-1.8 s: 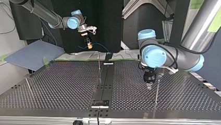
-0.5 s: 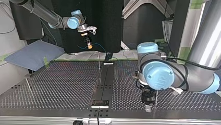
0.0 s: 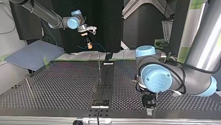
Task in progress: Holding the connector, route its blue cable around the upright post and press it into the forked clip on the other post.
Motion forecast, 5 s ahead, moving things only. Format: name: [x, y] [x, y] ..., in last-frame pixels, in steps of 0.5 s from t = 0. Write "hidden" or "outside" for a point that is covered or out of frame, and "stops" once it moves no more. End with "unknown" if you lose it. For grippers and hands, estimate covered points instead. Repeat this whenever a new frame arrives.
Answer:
blue cable with connector: [118, 64] [122, 61] [123, 61] [125, 61] [126, 61] [128, 61] stops
robot's left gripper: [150, 110] [150, 102] [147, 94] [142, 85] [134, 68] [127, 59] [124, 57] [123, 57] [119, 54] [117, 51] [114, 50]
robot's right gripper: [90, 46] [90, 46] [90, 46] [90, 46] [90, 46] [90, 46] [92, 45] [93, 45] stops

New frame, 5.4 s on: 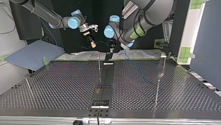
blue cable with connector: [128, 60] [127, 61] [126, 61] [125, 61] [124, 61] [123, 62] [123, 62] [122, 63] stops
robot's left gripper: [112, 50] [111, 50] [108, 49] [105, 48] [105, 49] [105, 50] [104, 51] [103, 55] [105, 55] [104, 57] [105, 59]
robot's right gripper: [94, 45] [93, 45] [89, 46] [87, 47] [84, 50] [82, 51] [80, 53] [79, 53] [78, 54] stops

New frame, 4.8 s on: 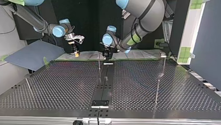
robot's left gripper: [105, 59] [105, 60] [105, 59] [106, 60] [105, 59] [105, 58] [103, 55] [102, 54] [102, 53] [100, 51] [101, 51]

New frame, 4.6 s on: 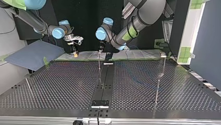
robot's left gripper: [100, 51] [101, 51] [100, 49] [98, 48] [100, 45] [104, 41] [108, 38] [112, 34] [117, 32] [122, 25] [122, 26]

